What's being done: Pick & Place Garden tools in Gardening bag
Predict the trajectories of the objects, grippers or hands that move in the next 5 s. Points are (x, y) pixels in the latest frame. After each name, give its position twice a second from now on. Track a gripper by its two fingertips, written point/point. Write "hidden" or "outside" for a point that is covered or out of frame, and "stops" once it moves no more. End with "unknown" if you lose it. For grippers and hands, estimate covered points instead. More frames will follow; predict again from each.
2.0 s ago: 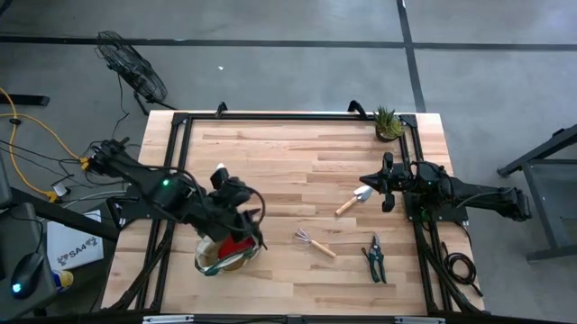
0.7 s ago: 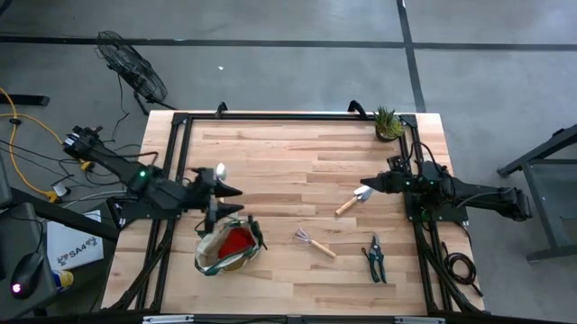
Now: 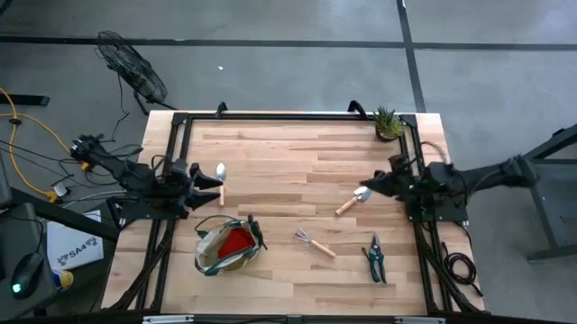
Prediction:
robot's left gripper: (223, 184)/(221, 196) (217, 188)/(213, 199) (217, 196)/(212, 206) stops
robot's right gripper: (357, 186)/(357, 186) (332, 236)/(332, 235) (323, 257)/(323, 257) (327, 245)/(327, 245) (329, 254)/(329, 254) (326, 255)/(326, 255) (327, 258)/(327, 258) (326, 258)/(326, 258) (316, 262)/(316, 262) (316, 263)/(316, 262) (318, 252)/(318, 252)

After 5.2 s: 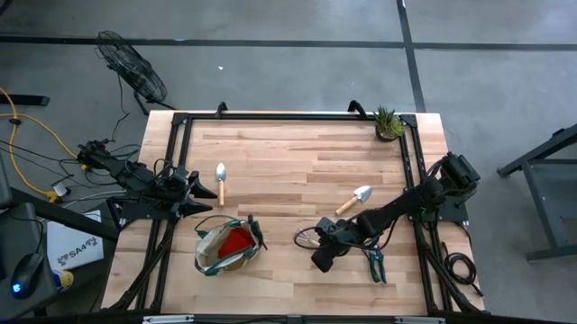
small hand rake with wooden handle: (315, 243) (315, 243) (315, 243) (315, 243) (315, 243) (316, 244) (316, 245) (317, 235) (311, 221) (304, 212) (301, 206)
robot's left gripper: (218, 198)/(213, 209) (218, 198)/(213, 209) (218, 198)/(213, 209) (218, 198)/(213, 209) (218, 198)/(213, 209) (218, 199)/(213, 209) (218, 199)/(214, 209) (215, 198)/(211, 205) (224, 193)/(220, 201) (254, 189)/(259, 202) (268, 183)/(278, 197)
robot's right gripper: (318, 252)/(318, 252) (317, 255)/(321, 250) (318, 250)/(323, 241) (323, 257)/(326, 247) (330, 253)/(332, 244) (331, 252)/(332, 249) (331, 254)/(332, 250) (337, 237)/(337, 233) (331, 208)/(330, 205) (324, 188)/(321, 186) (322, 188)/(319, 185)

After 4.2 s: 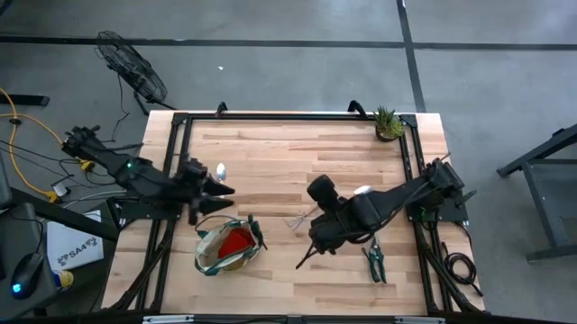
small hand rake with wooden handle: (307, 215) (303, 209) (300, 204) (298, 200) (298, 197) (298, 197) hidden hidden hidden hidden (295, 197)
robot's left gripper: (236, 191)/(236, 202) (259, 184)/(268, 198) (274, 186)/(284, 201) (292, 186)/(300, 203) (301, 184)/(308, 200) (301, 180)/(308, 196) (302, 186)/(306, 196) (301, 188)/(305, 197) (301, 190)/(305, 200) (297, 185)/(302, 202) (296, 184)/(299, 200)
robot's right gripper: (326, 197)/(324, 195) (324, 188)/(321, 186) (321, 185)/(318, 183) (316, 182)/(313, 180) (313, 182)/(311, 179) (311, 184)/(309, 181) (310, 186)/(308, 184) (309, 191)/(307, 189) (309, 194)/(307, 191) (310, 197)/(307, 195) (306, 200)/(304, 197)

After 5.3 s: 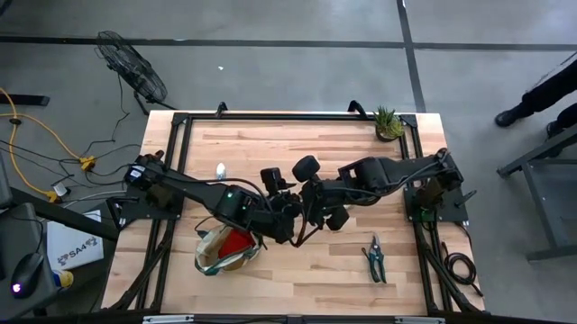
small hand rake with wooden handle: (295, 195) (294, 195) (294, 194) (288, 192) (272, 181) (253, 173) (239, 181) (226, 190) (241, 198) (262, 206) (283, 214)
robot's left gripper: (296, 180)/(300, 196) (298, 181)/(301, 193) (299, 185)/(301, 189) (296, 186)/(297, 190) (277, 169)/(278, 173) (258, 161)/(260, 165) (247, 173)/(249, 176) (234, 179)/(236, 182) (251, 188)/(254, 190) (265, 187)/(268, 189) (290, 205)/(294, 208)
robot's right gripper: (303, 199)/(301, 196) (301, 194)/(299, 191) (301, 191)/(299, 188) (304, 195)/(300, 181) (326, 187)/(327, 171) (330, 196)/(332, 181) (319, 219)/(321, 208) (322, 226)/(322, 217) (337, 239)/(333, 229) (346, 243)/(340, 234) (345, 243)/(339, 234)

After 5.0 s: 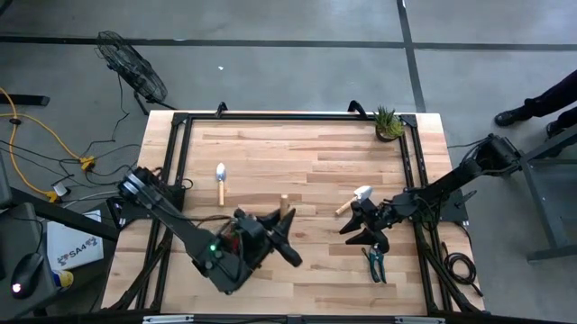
small hand rake with wooden handle: (283, 214) (290, 238) (289, 257) (278, 282) (274, 289) (273, 288) (286, 277) (284, 267) (268, 260) (253, 253) (248, 247)
robot's left gripper: (290, 205)/(294, 208) (298, 224)/(302, 227) (296, 242)/(299, 246) (284, 270)/(287, 274) (281, 276)/(284, 280) (282, 274)/(285, 279) (304, 261)/(307, 265) (295, 258)/(297, 261) (255, 253)/(258, 254) (248, 250)/(252, 251) (253, 241)/(257, 242)

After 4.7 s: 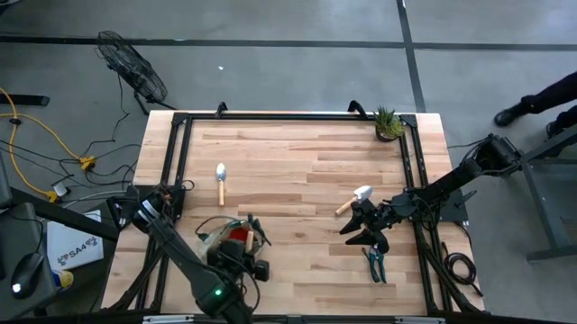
small hand rake with wooden handle: (247, 250) (249, 244) (250, 239) (252, 233) (249, 232) (247, 231) (244, 231) (242, 230) stops
robot's left gripper: (250, 246)/(254, 247) (254, 239)/(258, 240) (252, 236)/(256, 236) (256, 229)/(259, 229) (245, 231)/(249, 232) (247, 227)/(250, 227) (243, 227)/(246, 227) (242, 227)/(246, 227) (242, 225)/(245, 224) (237, 223)/(241, 223) (236, 224)/(242, 223)

